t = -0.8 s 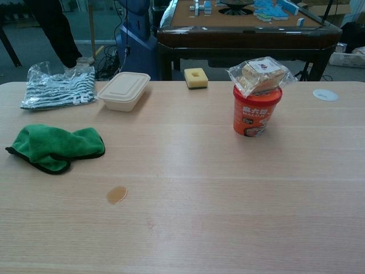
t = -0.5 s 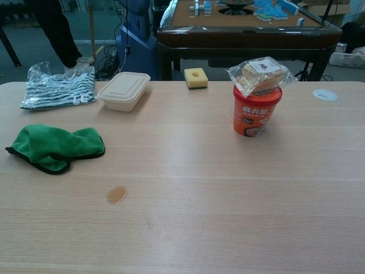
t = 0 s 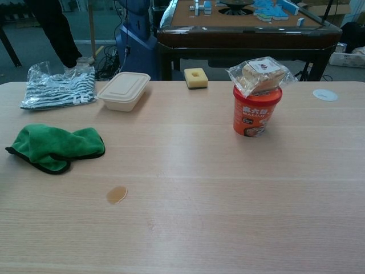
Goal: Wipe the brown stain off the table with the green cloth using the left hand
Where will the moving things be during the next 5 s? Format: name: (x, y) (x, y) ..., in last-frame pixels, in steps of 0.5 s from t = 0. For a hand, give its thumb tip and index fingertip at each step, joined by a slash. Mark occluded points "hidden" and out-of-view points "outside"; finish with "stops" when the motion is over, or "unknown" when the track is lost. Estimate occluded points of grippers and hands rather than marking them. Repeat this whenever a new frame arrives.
green cloth with black trim: (55, 147) (55, 147) (55, 147) (55, 147) (55, 148) (57, 155) (76, 174) (105, 207) (91, 181) (93, 181) (109, 206)
five-fingered robot hand: outside (8, 119)/(39, 78) (30, 135)/(60, 100) (40, 145)/(63, 120) (47, 152)/(59, 134) (58, 162)/(63, 145) (79, 187)/(87, 167) (105, 225)/(118, 201) (93, 181)/(100, 163) (96, 185)/(103, 166) (110, 224)/(122, 201)

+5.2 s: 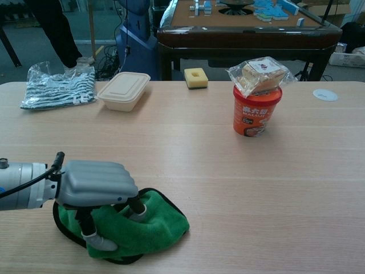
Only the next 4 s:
green cloth with black trim: (121, 226) (111, 201) (81, 168) (92, 192) (103, 219) (99, 161) (91, 125) (96, 138) (98, 143)
five-fingered robot hand: (117, 247)/(131, 221) (106, 200)/(114, 182) (78, 164)/(81, 148) (93, 218)/(104, 194) (95, 242)/(110, 215) (92, 151)/(98, 130) (75, 105)/(81, 85) (38, 99)/(48, 56) outside

